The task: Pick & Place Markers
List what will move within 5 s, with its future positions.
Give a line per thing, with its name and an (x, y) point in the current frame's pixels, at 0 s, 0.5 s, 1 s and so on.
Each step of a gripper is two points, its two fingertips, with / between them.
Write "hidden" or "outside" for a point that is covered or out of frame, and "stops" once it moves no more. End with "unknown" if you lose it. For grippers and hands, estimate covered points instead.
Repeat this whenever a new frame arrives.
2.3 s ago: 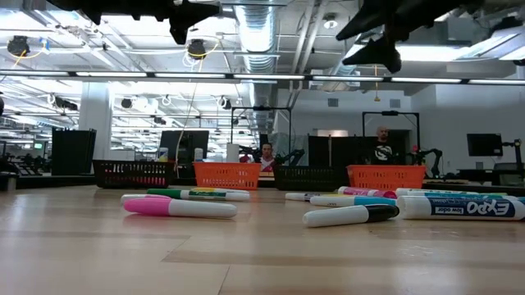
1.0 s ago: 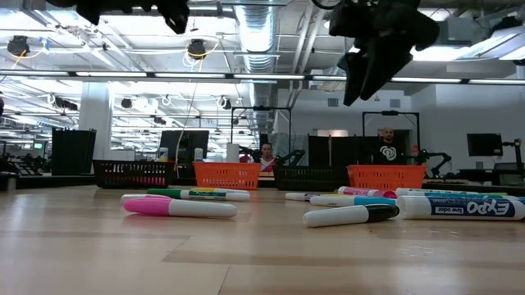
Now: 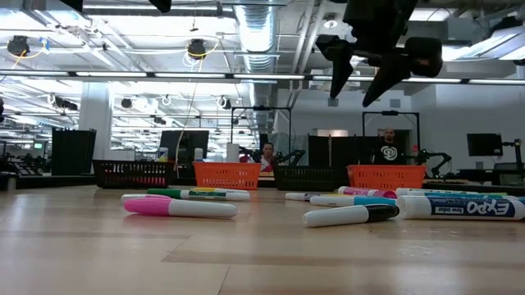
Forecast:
pink Expo marker: (367, 193) (367, 193) (367, 193) (367, 193) (367, 193) (368, 194) (346, 190) (319, 153) (281, 82) (278, 19) (283, 10)
thin marker with blue cap: (353, 202) (353, 202) (353, 202) (353, 202) (353, 202) (352, 202) (311, 205) stops
thin marker with yellow cap: (318, 197) (318, 197) (318, 197) (318, 197) (318, 197) (325, 197) (335, 202) stops
robot's right gripper: (363, 106)/(334, 99) (363, 151)/(330, 145) (378, 173)/(339, 167) (389, 192)/(349, 187) (380, 205)/(343, 196) (364, 203)/(351, 200) (349, 195)/(342, 192) (322, 156)/(317, 154) (281, 84)/(277, 84) (280, 11)/(275, 15) outside

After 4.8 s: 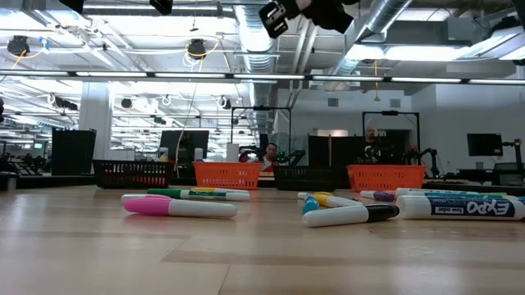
pink Expo marker: (297, 0) (263, 26) (246, 54) (234, 91) (228, 135) (228, 149) (231, 151) (231, 151) hidden hidden hidden
robot's left gripper: outside outside outside outside (162, 10)/outside stops
robot's right gripper: outside (260, 27)/(257, 31) (245, 58)/(245, 58) (232, 103)/(233, 102) (222, 141)/(223, 141) (231, 155)/(232, 155) (230, 155)/(231, 154) (230, 154)/(231, 154) (229, 152)/(232, 151) (226, 123)/(231, 124) (223, 113)/(227, 117)

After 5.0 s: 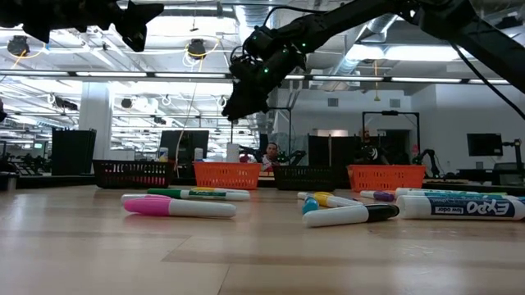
robot's right gripper: (223, 113)/(227, 118) (247, 90)/(250, 97) (307, 75)/(308, 84) (370, 83)/(368, 95) (375, 91)/(373, 102) (415, 103)/(411, 112) (439, 129)/(440, 141) (438, 146)/(447, 158) (459, 187)/(467, 191) (461, 209)/(471, 209) (455, 209)/(468, 209)

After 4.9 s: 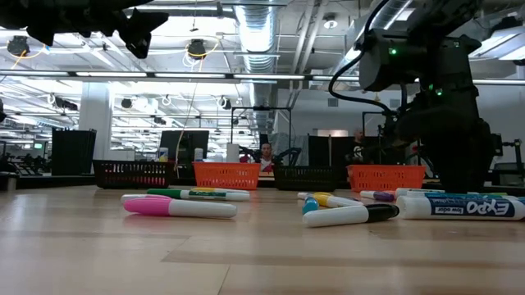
lime green Expo marker: (451, 195) (451, 195) (453, 195) (464, 145) (432, 61) hidden hidden hidden (240, 77) (237, 115) (232, 144)
robot's right gripper: (455, 209)/(468, 209) (457, 210)/(467, 209) (468, 208)/(470, 208) (472, 145)/(472, 145) (443, 63)/(442, 68) outside outside (259, 24)/(259, 29) (239, 85)/(240, 87) (238, 122)/(239, 122) (235, 149)/(236, 150)

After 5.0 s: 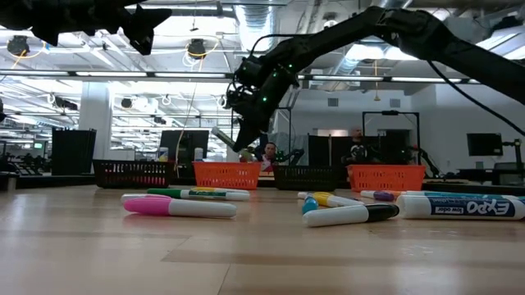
robot's left gripper: (171, 12)/outside (172, 9)/outside (172, 8)/outside (172, 7)/outside (172, 7)/outside (169, 4)/outside outside stops
robot's right gripper: (235, 149)/(236, 150) (232, 152)/(233, 153) (232, 151)/(233, 152) (230, 150)/(233, 152) (248, 69)/(246, 75) (297, 25)/(296, 26) (371, 49)/(370, 50) (429, 96)/(428, 103) (475, 154)/(462, 164) (450, 216)/(440, 211) (449, 221)/(441, 217)

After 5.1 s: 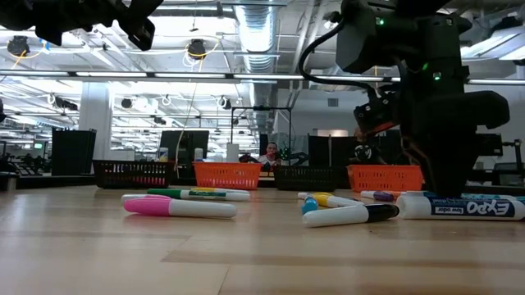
teal Expo marker: (468, 201) (466, 200) (397, 143) (294, 22) (251, 14) (220, 16) (218, 23) (220, 25) (221, 34) (218, 49) (216, 64)
robot's left gripper: outside outside outside outside (206, 22)/(198, 3) (220, 31)/(215, 13) (224, 30)/(219, 11) (234, 30)/(231, 14) (231, 29)/(230, 22) (230, 42)/(229, 36) (224, 68)/(224, 63)
robot's right gripper: (452, 222)/(444, 217) (439, 213)/(437, 213) (366, 138)/(367, 140) (284, 11)/(285, 16) (245, 1)/(245, 6) (217, 4)/(217, 8) (215, 9)/(215, 13) (216, 14)/(216, 18) (217, 15)/(217, 19) (225, 7)/(224, 25) (265, 40)/(264, 56)

